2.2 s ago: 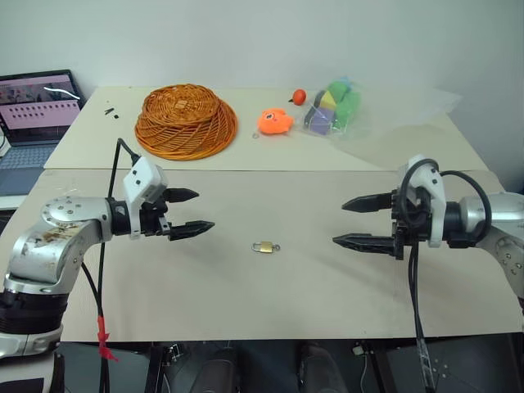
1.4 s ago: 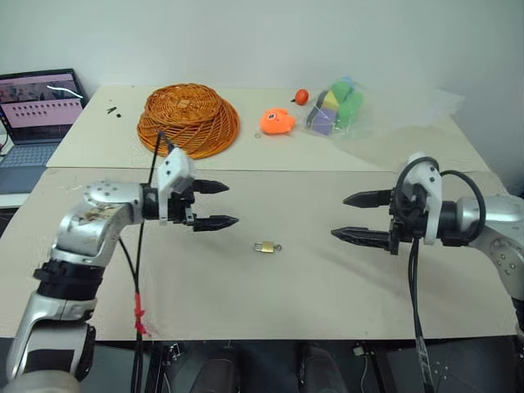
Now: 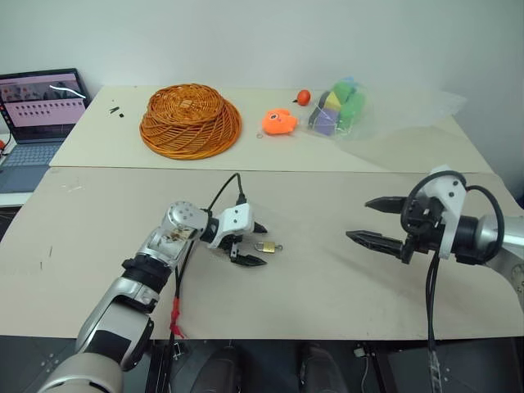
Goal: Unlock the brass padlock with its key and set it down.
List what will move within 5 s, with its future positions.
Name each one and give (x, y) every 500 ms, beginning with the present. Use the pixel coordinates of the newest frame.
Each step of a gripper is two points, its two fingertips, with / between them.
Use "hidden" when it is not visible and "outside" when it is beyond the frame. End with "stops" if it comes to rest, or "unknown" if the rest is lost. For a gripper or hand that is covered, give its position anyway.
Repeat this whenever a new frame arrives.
brass padlock: (264, 247) (262, 242) (254, 233) (251, 230) (251, 230) (252, 230) (253, 229) (255, 228) (282, 198) (295, 191) (289, 206)
small silver key: (278, 247) (276, 242) (267, 232) (263, 229) (263, 229) (264, 229) (265, 229) (267, 229) (297, 198) (312, 190) (306, 205)
left gripper: (268, 232)/(267, 264) (264, 238)/(263, 248) (255, 226)/(255, 242) (253, 220)/(255, 245) (265, 220)/(269, 243) (264, 222)/(266, 241) (262, 223)/(263, 238) (264, 225)/(265, 235) (294, 197)/(296, 205) (308, 191)/(311, 196) (301, 205)/(305, 210)
right gripper: (364, 205)/(346, 233) (368, 202)/(348, 231) (367, 200)/(347, 230) (366, 198)/(346, 227) (364, 194)/(345, 224) (365, 194)/(345, 224) (365, 193)/(345, 224) (364, 194)/(344, 223) (345, 192)/(329, 224) (324, 192)/(313, 229) (309, 201)/(303, 233)

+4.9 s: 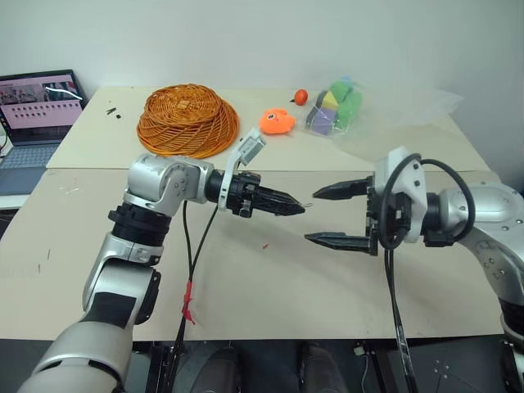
brass padlock: (289, 206) (286, 213) (283, 222) (280, 229) (282, 230) (284, 231) (284, 230) (282, 229) (282, 230) (288, 230) (294, 216)
small silver key: (307, 205) (305, 212) (303, 220) (301, 227) (303, 228) (305, 229) (305, 229) (303, 227) (302, 232) (304, 234) (309, 218)
left gripper: (302, 205)/(305, 210) (301, 211)/(304, 214) (299, 219)/(301, 222) (296, 227)/(298, 229) (298, 228)/(300, 230) (300, 228)/(303, 231) (300, 228)/(303, 230) (299, 227)/(301, 229) (298, 230)/(300, 236) (300, 230)/(300, 242) (305, 212)/(305, 226)
right gripper: (313, 195)/(305, 236) (310, 199)/(304, 225) (311, 204)/(306, 227) (311, 217)/(308, 241) (308, 214)/(305, 237) (306, 210)/(301, 232) (310, 208)/(305, 230) (305, 218)/(302, 229) (301, 229)/(300, 233) (302, 235)/(301, 239) (308, 230)/(306, 233)

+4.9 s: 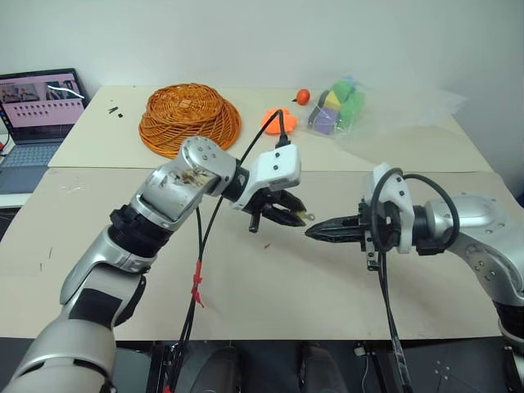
brass padlock: (295, 214) (290, 220) (288, 228) (288, 226) (288, 226) (290, 224) (294, 220) (298, 215) (301, 216) (305, 217) (307, 217)
small silver key: (310, 217) (306, 223) (308, 229) (309, 226) (309, 227) (310, 226) (313, 222) (316, 218) (319, 218) (322, 219) (324, 218)
left gripper: (306, 210)/(305, 225) (300, 219)/(304, 229) (301, 226)/(305, 232) (302, 225)/(306, 230) (303, 225)/(307, 231) (304, 223)/(308, 230) (308, 217)/(309, 229) (312, 212)/(311, 228) (316, 212)/(314, 228) (319, 213)/(317, 229) (321, 212)/(320, 228)
right gripper: (306, 231)/(305, 234) (314, 224)/(313, 228) (316, 215)/(313, 230) (312, 217)/(310, 231) (307, 223)/(307, 230) (306, 224)/(307, 228) (309, 220)/(309, 225) (312, 217)/(311, 221) (315, 217)/(315, 221) (319, 217)/(318, 222) (321, 215)/(320, 221)

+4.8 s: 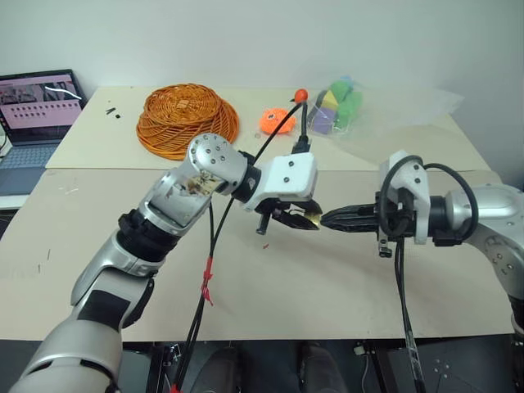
brass padlock: (307, 218) (306, 215) (305, 212) (303, 209) (300, 206) (303, 206) (303, 205) (310, 206) (309, 209) (309, 212) (313, 215)
small silver key: (324, 219) (324, 216) (324, 213) (319, 210) (317, 208) (320, 207) (320, 205) (332, 201) (331, 203) (332, 206) (337, 210)
left gripper: (322, 213)/(319, 229) (320, 211)/(321, 225) (318, 210)/(323, 221) (314, 205)/(317, 218) (314, 200)/(313, 216) (315, 201)/(317, 214) (314, 200)/(318, 212) (325, 201)/(330, 208) (325, 203)/(329, 208) (326, 207)/(330, 209) (331, 211)/(334, 213)
right gripper: (321, 217)/(320, 222) (322, 212)/(320, 219) (323, 208)/(320, 217) (337, 205)/(333, 235) (342, 213)/(339, 243) (341, 204)/(336, 234) (342, 197)/(337, 228) (338, 194)/(332, 225) (330, 194)/(326, 227) (321, 195)/(318, 229) (315, 198)/(312, 225)

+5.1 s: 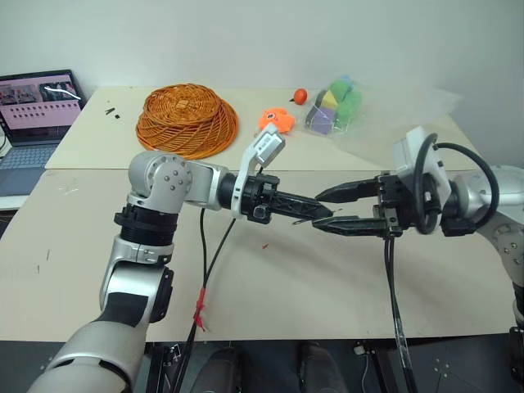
brass padlock: (313, 215) (302, 217) (302, 216) (304, 211) (310, 205) stops
left gripper: (331, 211)/(334, 214) (323, 209)/(327, 211) (323, 208)/(327, 210) (329, 196)/(332, 198) (312, 170)/(315, 173) (302, 174)/(304, 178) (292, 180)/(295, 183) (296, 187)/(298, 190) (298, 190)/(300, 193) (298, 197)/(300, 200) (297, 206)/(300, 210)
right gripper: (314, 198)/(311, 223) (314, 207)/(312, 217) (314, 206)/(312, 216) (317, 202)/(315, 213) (319, 199)/(320, 209) stops

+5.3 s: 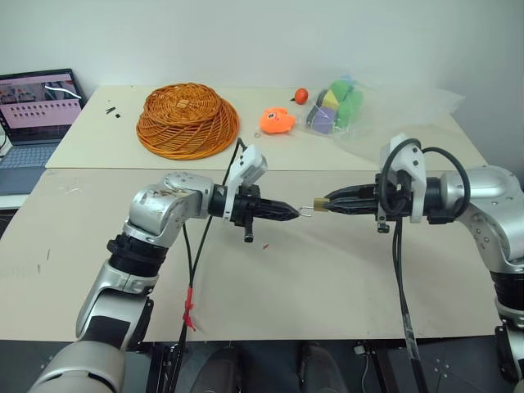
brass padlock: (315, 206) (315, 206) (315, 207) (315, 208) (313, 205) (313, 202) (314, 203) (309, 221) (294, 239) (281, 239) (275, 246)
small silver key: hidden hidden hidden hidden hidden hidden hidden hidden (313, 237) (297, 237) (291, 244)
left gripper: (297, 212)/(300, 215) (288, 208)/(290, 212) (291, 207)/(293, 210) (306, 211)/(308, 213) (308, 212)/(311, 215) (308, 212)/(310, 216) (287, 208)/(289, 211) (256, 196)/(259, 199) (258, 189)/(260, 195) (260, 187)/(265, 210) (255, 183)/(264, 223)
right gripper: (323, 197)/(323, 206) (323, 197)/(323, 205) (323, 198)/(323, 206) (324, 198)/(323, 207) (322, 196)/(321, 205) (321, 193)/(321, 202) (323, 194)/(323, 202) (317, 213)/(317, 219) (303, 229)/(301, 233) (288, 230)/(287, 233) (282, 237)/(280, 241)

